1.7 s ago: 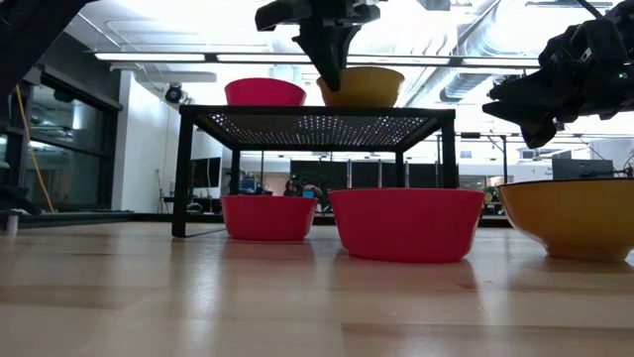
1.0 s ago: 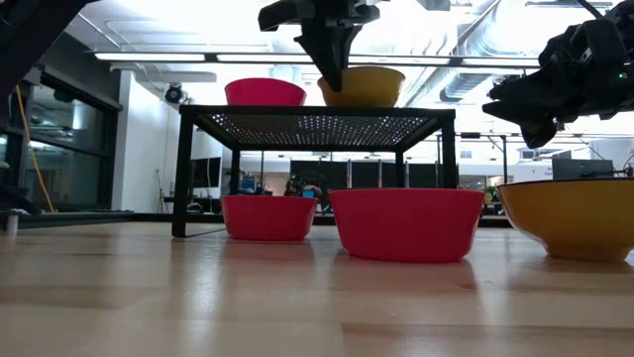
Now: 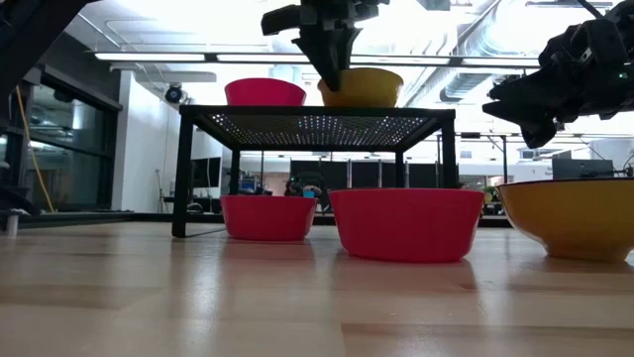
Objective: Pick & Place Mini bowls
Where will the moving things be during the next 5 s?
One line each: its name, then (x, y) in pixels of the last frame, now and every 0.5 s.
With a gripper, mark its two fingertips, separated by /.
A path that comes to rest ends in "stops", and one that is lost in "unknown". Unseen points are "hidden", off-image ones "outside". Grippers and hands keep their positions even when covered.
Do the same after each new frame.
robot's left gripper: (338, 84)/(332, 87) (341, 83)/(334, 86) (344, 82)/(337, 85) (342, 83)/(334, 86) (340, 60)/(327, 67) (334, 8)/(321, 7) outside outside (239, 25)/(237, 25) (210, 131)/(207, 131) (222, 159)/(220, 160)

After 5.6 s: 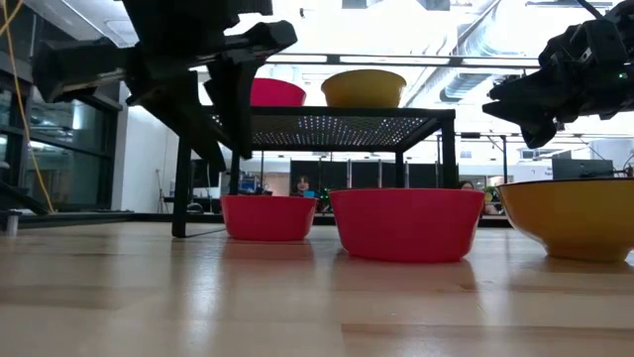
pink bowl: (268, 218) (268, 218) (268, 218) (268, 218) (268, 218) (268, 218) (266, 213) (261, 200) (253, 134) (247, 55) (254, 28)
robot's left gripper: (247, 148)/(224, 159) (258, 158)/(234, 184) (265, 163)/(255, 185) (267, 171)/(263, 193) (262, 180)/(258, 203) (263, 196)/(255, 220) (256, 206)/(250, 222) (249, 220)/(249, 220) (239, 137)/(239, 137) (239, 42)/(239, 42) outside

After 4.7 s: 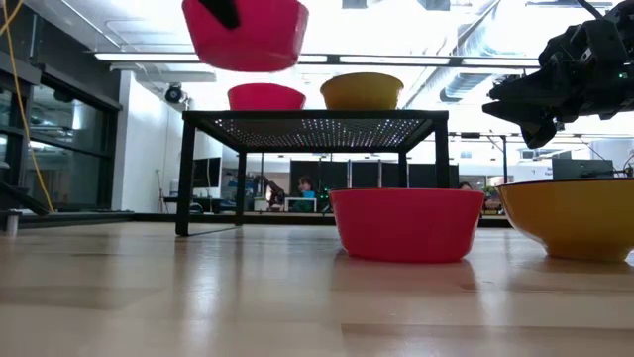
pink bowl: (246, 30) (259, 26) (273, 23) (276, 24) (264, 37) (260, 59) (264, 68) (266, 75) (268, 77) stops
robot's left gripper: (234, 20)/(234, 20) (246, 2)/(246, 2) (256, 18)/(256, 18) (250, 23)/(250, 23) (230, 50)/(230, 50) (234, 62)/(234, 62) (236, 73)/(236, 73) (238, 82)/(238, 82) (240, 81)/(236, 82) (244, 80)/(241, 81) (247, 77)/(243, 78)

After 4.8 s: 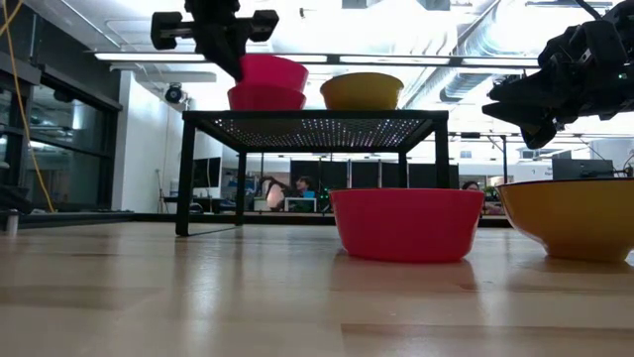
pink bowl: (270, 75) (271, 82) (271, 89) (272, 92) (274, 96) stops
robot's left gripper: (245, 78)/(241, 79) (246, 77)/(242, 78) (252, 77)/(238, 80) (251, 65)/(237, 69) (242, 53)/(229, 56) (224, 48)/(210, 48) (208, 55)/(198, 57) (179, 70)/(170, 71) (166, 81)/(158, 83) (161, 78)/(151, 79) (160, 87)/(151, 90)

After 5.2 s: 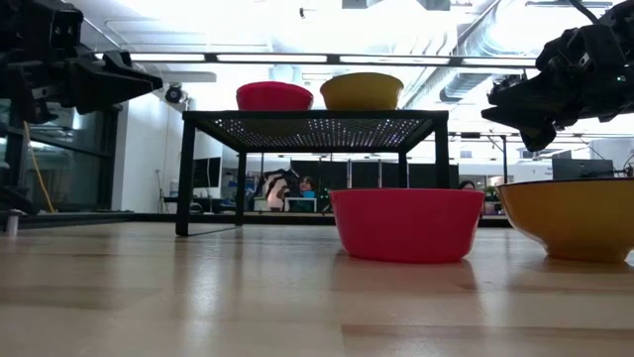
robot's right gripper: (488, 101)/(482, 113) (488, 101)/(482, 113) (488, 101)/(482, 113) (488, 101)/(482, 113) (488, 101)/(482, 112) (491, 68)/(486, 82) (489, 7)/(482, 24) outside/(464, 12) outside/(445, 14) (479, 86)/(447, 98) (479, 177)/(444, 178)

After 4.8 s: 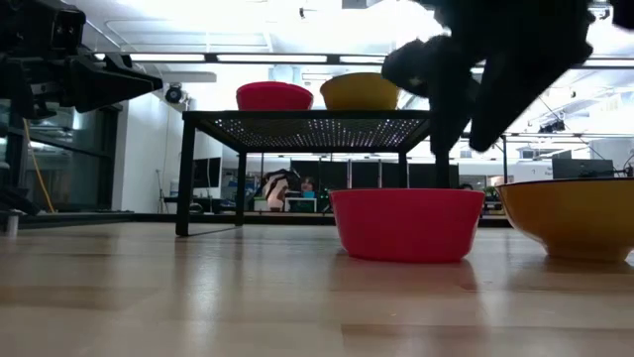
pink bowl: (406, 225) (406, 225) (406, 225) (412, 225) (394, 165) (334, 31) (301, 0) (287, 24) (281, 48) (277, 70) (277, 72)
robot's right gripper: (475, 151)/(443, 155) (481, 201)/(445, 198) (478, 216)/(442, 210) (475, 224)/(462, 222) (449, 168)/(449, 168) outside outside (302, 23)/(302, 23) (301, 54)/(301, 54) (300, 74)/(300, 74) (298, 78)/(298, 78)

